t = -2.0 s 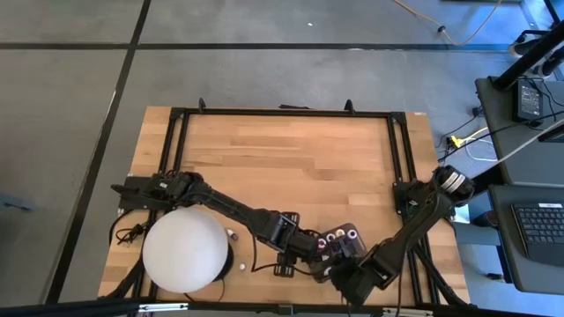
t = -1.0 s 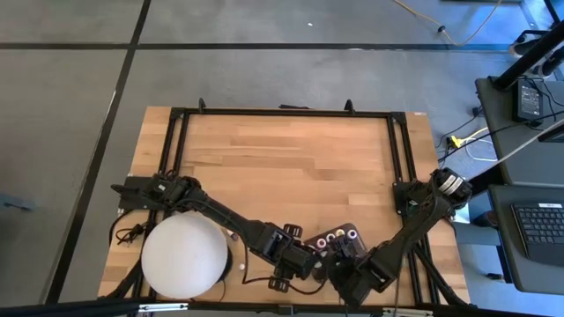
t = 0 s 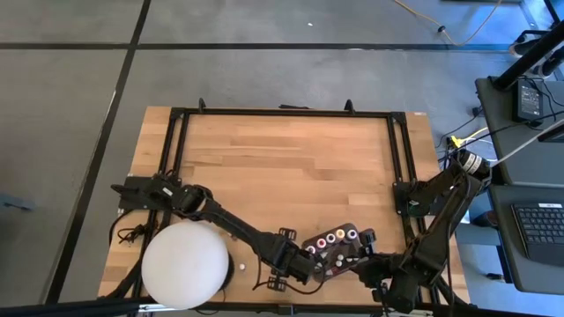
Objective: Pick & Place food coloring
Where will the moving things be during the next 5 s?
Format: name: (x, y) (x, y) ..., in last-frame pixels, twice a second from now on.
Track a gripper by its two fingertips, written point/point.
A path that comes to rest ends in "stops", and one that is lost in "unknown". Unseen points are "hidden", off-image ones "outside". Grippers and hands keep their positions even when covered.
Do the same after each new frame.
robot's left gripper: (286, 257)/(284, 266) (288, 260)/(287, 267) (287, 259)/(286, 263) (295, 257)/(294, 261) (308, 260)/(307, 264) (329, 212)/(329, 217) (327, 174)/(327, 178) (317, 179)/(317, 182) (318, 178)/(318, 183) (318, 180)/(318, 186) (323, 171)/(323, 180)
robot's right gripper: (350, 268)/(348, 258) (350, 268)/(348, 258) (350, 267)/(348, 257) (358, 257)/(357, 247) (355, 256)/(353, 246) (354, 257)/(352, 247) (359, 249)/(358, 239) (359, 241)/(358, 232) (355, 236)/(355, 228) (353, 232)/(353, 224) (359, 228)/(359, 219)

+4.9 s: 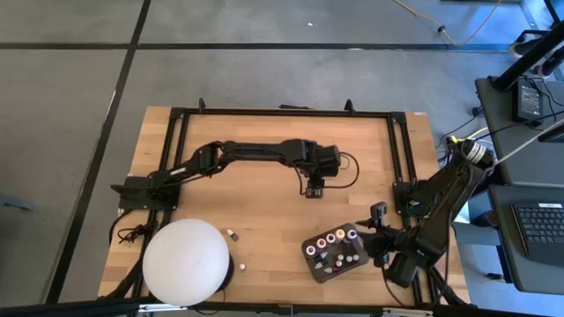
robot's left gripper: (321, 174)/(321, 183) (331, 164)/(331, 173) (317, 162)/(317, 170) (295, 153)/(297, 161) (283, 158)/(285, 167) stops
robot's right gripper: (356, 232)/(356, 223) (362, 202)/(363, 193) (358, 196)/(359, 187) (345, 191)/(346, 182) (325, 183)/(325, 175) (317, 185)/(317, 177) (318, 185)/(318, 178) stops

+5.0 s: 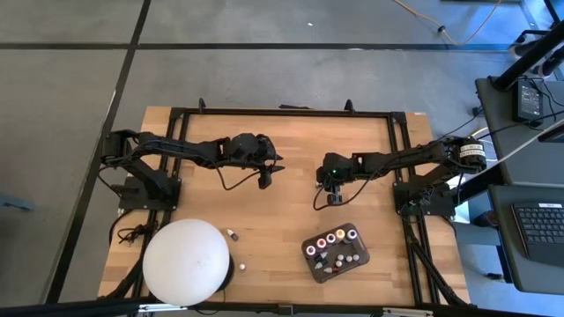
small white-capped food coloring bottle: (318, 184) (318, 184) (318, 184) (318, 184) (321, 187) (333, 200) (342, 219) (348, 242) (346, 251) stops
robot's right gripper: (318, 186)/(318, 181) (318, 188)/(318, 180) (318, 187)/(318, 180) (317, 188)/(318, 181) (317, 186)/(317, 183) (325, 194)/(324, 191) (346, 224)/(346, 220) (356, 255)/(356, 251) (347, 254)/(348, 250) stops

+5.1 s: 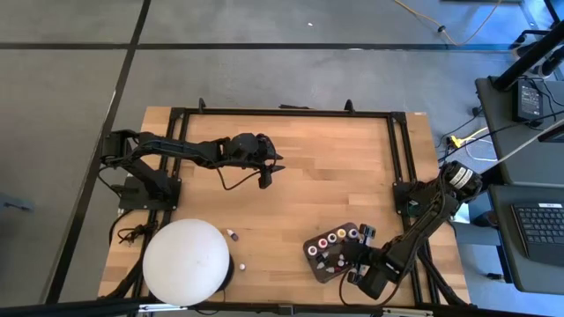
robot's left gripper: (283, 159)/(285, 167) (283, 159)/(285, 167) (283, 159)/(285, 167) (283, 159)/(285, 167) (283, 159)/(285, 167) (283, 159)/(285, 167) (277, 187)/(275, 195) (261, 217)/(256, 224) (244, 227)/(239, 233) (240, 235)/(235, 240) (237, 233)/(233, 238)
robot's right gripper: (345, 252)/(346, 248) (346, 253)/(347, 248) (346, 253)/(347, 248) (347, 254)/(350, 246) (357, 256)/(357, 247) (371, 220)/(371, 212) (378, 196)/(377, 188) stops

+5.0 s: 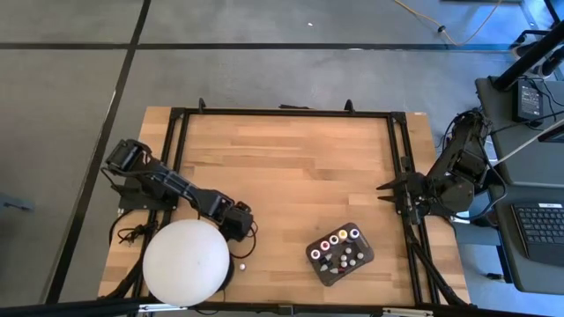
pink-labeled food coloring bottle: hidden hidden hidden (315, 161) (321, 159) (330, 157) (333, 157) stops
robot's left gripper: (237, 233)/(233, 238) (240, 232)/(237, 236) (282, 206)/(282, 210) (318, 165)/(318, 170) (324, 158)/(323, 163) (335, 156)/(334, 161) stops
robot's right gripper: (377, 198)/(376, 190) (377, 198)/(376, 190) (375, 191)/(375, 183) (367, 184)/(370, 176) (360, 193)/(364, 177) (347, 183)/(353, 168) (342, 178)/(349, 167) (333, 172)/(340, 161) (329, 166)/(337, 155) (329, 164)/(337, 154) (331, 161)/(339, 152)

